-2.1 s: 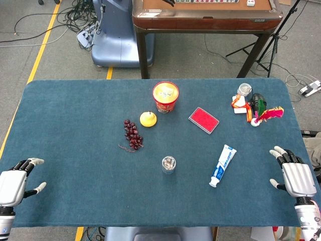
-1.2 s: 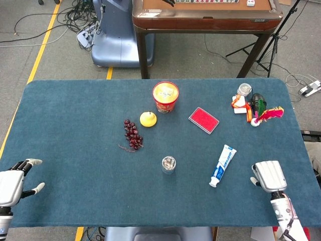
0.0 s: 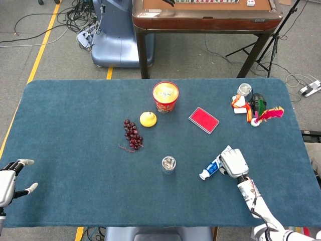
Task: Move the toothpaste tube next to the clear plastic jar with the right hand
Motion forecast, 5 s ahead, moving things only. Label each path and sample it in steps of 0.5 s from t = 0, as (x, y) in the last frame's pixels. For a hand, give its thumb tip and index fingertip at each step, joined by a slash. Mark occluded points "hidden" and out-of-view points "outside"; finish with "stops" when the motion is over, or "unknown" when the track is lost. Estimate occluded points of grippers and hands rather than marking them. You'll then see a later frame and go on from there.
blue and white toothpaste tube: (218, 162) (214, 159) (213, 157) (214, 157) (214, 157) (214, 157) (214, 157) (214, 157) (211, 156) (205, 155) (196, 153)
left robot hand: (37, 184)/(34, 162) (38, 185)/(34, 162) (39, 185)/(36, 163) (41, 186)/(38, 164) stops
right robot hand: (221, 169)/(222, 162) (212, 165)/(213, 158) (213, 163)/(214, 155) (221, 160)/(221, 153) (223, 164)/(224, 157) (234, 167)/(236, 160) (243, 165)/(244, 157) (238, 164)/(239, 156) (233, 162)/(233, 155) (226, 161)/(225, 154) (218, 158)/(217, 151)

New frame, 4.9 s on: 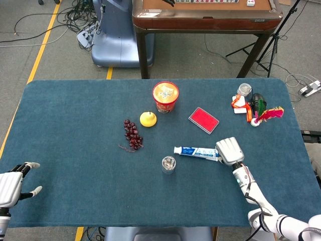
blue and white toothpaste tube: (197, 153) (193, 152) (189, 151) (188, 152) (188, 152) (189, 150) (190, 147) (190, 147) (189, 147) stops
right robot hand: (219, 159)/(218, 152) (215, 156)/(215, 149) (211, 153)/(210, 146) (209, 154)/(209, 147) (202, 157)/(202, 150) (201, 154)/(202, 146) (202, 148)/(203, 140) (199, 150)/(200, 142) (195, 150)/(195, 143) (193, 148)/(193, 140) (198, 149)/(198, 140)

